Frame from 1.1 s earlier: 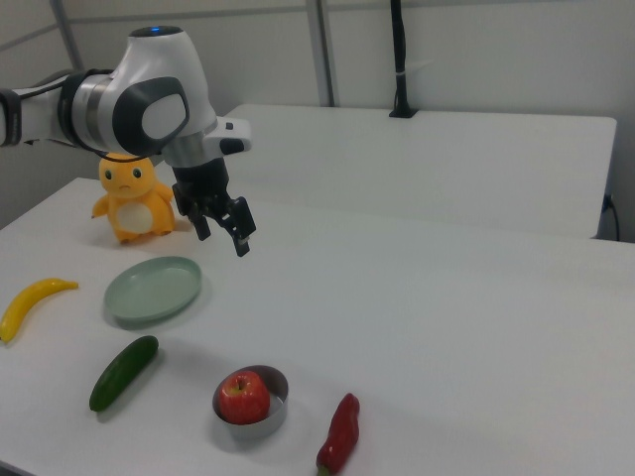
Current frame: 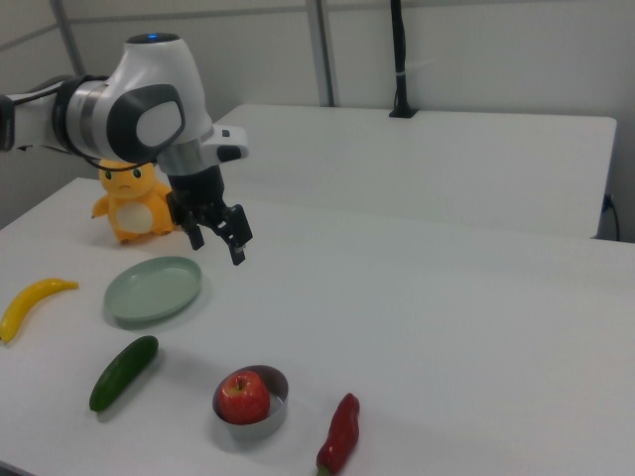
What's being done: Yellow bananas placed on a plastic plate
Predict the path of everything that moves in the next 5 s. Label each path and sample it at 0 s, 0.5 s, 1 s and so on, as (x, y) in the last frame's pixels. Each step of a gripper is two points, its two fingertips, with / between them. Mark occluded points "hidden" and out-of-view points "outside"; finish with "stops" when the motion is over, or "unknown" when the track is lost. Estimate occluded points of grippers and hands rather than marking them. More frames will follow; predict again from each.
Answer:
yellow banana: (30, 298) (30, 298) (30, 298) (30, 298) (30, 298) (30, 298) (34, 294) (47, 281) (86, 268) (144, 256) (163, 263)
gripper: (237, 263)/(200, 249) (192, 270)/(152, 259) (117, 262)/(78, 256) (62, 262)/(26, 250) (25, 277)/outside (33, 299)/outside (35, 305)/(17, 302) (41, 296)/(31, 295) (83, 259)/(74, 257) (157, 247)/(149, 245) (155, 261)/(146, 260)

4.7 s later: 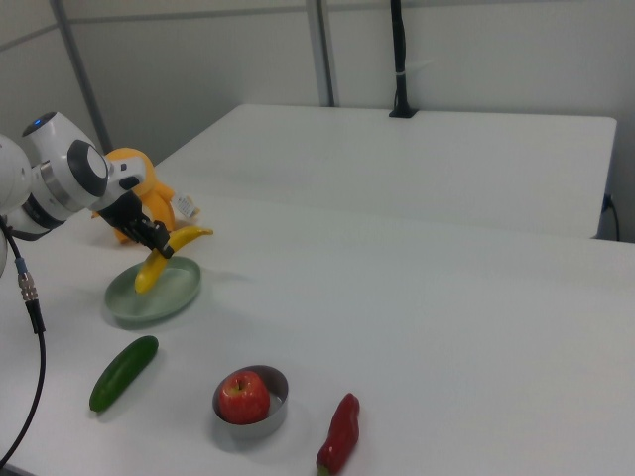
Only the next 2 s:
yellow banana: (167, 251) (161, 271) (158, 283) stops
gripper: (168, 256)/(160, 254) (155, 261)/(140, 259) (158, 261)/(129, 257) (156, 239)/(127, 236) (221, 232)/(188, 219)

